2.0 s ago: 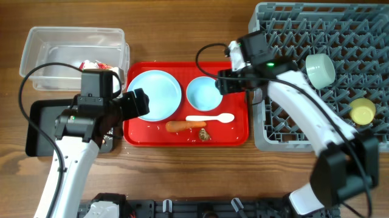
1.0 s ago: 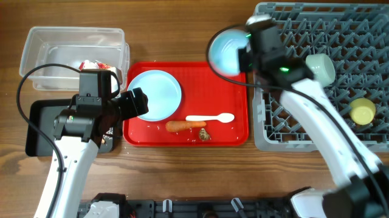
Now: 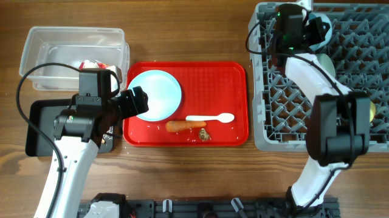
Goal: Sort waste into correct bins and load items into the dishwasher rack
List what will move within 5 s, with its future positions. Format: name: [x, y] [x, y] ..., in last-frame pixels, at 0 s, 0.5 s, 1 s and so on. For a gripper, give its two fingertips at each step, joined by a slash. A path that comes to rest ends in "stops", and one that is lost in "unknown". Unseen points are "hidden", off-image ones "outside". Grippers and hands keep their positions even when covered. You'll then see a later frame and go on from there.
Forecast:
small light blue bowl: [317, 31] [300, 40] [288, 52] hidden [288, 52] stops
white plastic spoon: [211, 118] [211, 118] [211, 118] [211, 118] [211, 118] [210, 116] [215, 110] [233, 104] [254, 97] [271, 94] [269, 99]
robot's right gripper: [328, 26]/[328, 26] [305, 40]/[313, 35] [290, 59]/[310, 53] [237, 91]/[258, 77] [213, 121]/[226, 103] [214, 119]/[224, 104] [217, 113]/[220, 110] [219, 113]/[220, 112] [250, 74]/[252, 74] [269, 95]/[271, 94] [266, 97]/[273, 96]

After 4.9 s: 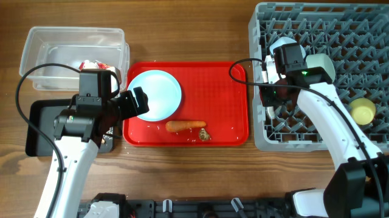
light blue plate: [154, 95] [154, 95] [154, 95] [154, 95] [163, 95] [201, 89] [204, 91] [219, 84] [299, 48] [353, 30] [359, 36]
robot's left gripper: [116, 106]/[145, 98] [116, 103]/[145, 95] [113, 115]/[141, 104] [97, 122]/[125, 106] stops
robot's right gripper: [267, 97]/[272, 96] [264, 88]/[288, 84] [214, 89]/[233, 81] [169, 99]/[184, 92] [187, 93]/[188, 93] [227, 89]/[227, 89] [229, 91]/[229, 91] [238, 67]/[238, 67] [362, 9]/[363, 9] outside [381, 41]/[381, 41]

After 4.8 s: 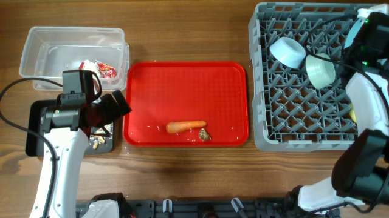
orange carrot: [185, 127] [185, 127] [185, 127] [185, 127] [185, 126] [185, 124] hidden hidden hidden [60, 127] [62, 131]
robot's left gripper: [97, 121]/[125, 105] [97, 120]/[125, 104] [98, 120]/[125, 104] [130, 106]/[160, 106] [171, 115]/[194, 132] [174, 123]/[183, 130] [174, 124]/[179, 128] [120, 102]/[128, 101] [63, 117]/[68, 111] [63, 132]/[68, 126] [66, 137]/[73, 128]
robot's right gripper: outside [341, 43]/[363, 40] [289, 58]/[314, 53] [252, 82]/[275, 75] stops

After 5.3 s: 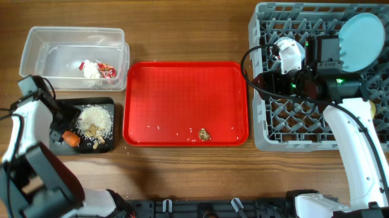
brown food scrap: [204, 134] [204, 134] hidden hidden hidden hidden [68, 122] [67, 122] hidden hidden [67, 122]
robot's left gripper: [62, 137]/[74, 119] [134, 95]/[154, 89] [189, 131]/[213, 138] [199, 134]/[203, 135] [126, 100]/[131, 99] [64, 114]/[68, 108] [60, 129]/[68, 117] [82, 87]/[108, 73] [102, 126]/[133, 117] [87, 131]/[123, 126] [87, 132]/[123, 127]
robot's right gripper: [253, 83]/[278, 76] [253, 84]/[279, 77] [291, 79]/[323, 87] [291, 79]/[322, 87] [290, 79]/[322, 87] [290, 79]/[322, 87] [290, 79]/[322, 87] [263, 78]/[291, 79] [267, 91]/[297, 94] [288, 106]/[325, 105] [286, 106]/[323, 105]

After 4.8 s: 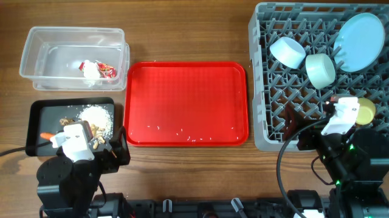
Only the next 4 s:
robot's left gripper: [87, 132]/[123, 127] [87, 132]/[123, 127] [87, 132]/[123, 127] [87, 132]/[123, 127] [87, 132]/[123, 127] [87, 132]/[123, 127] [95, 129]/[128, 126] [95, 110]/[129, 110] [103, 114]/[135, 115]
robot's right gripper: [286, 106]/[323, 105] [286, 106]/[323, 105] [280, 117]/[316, 112] [271, 111]/[303, 107] stops

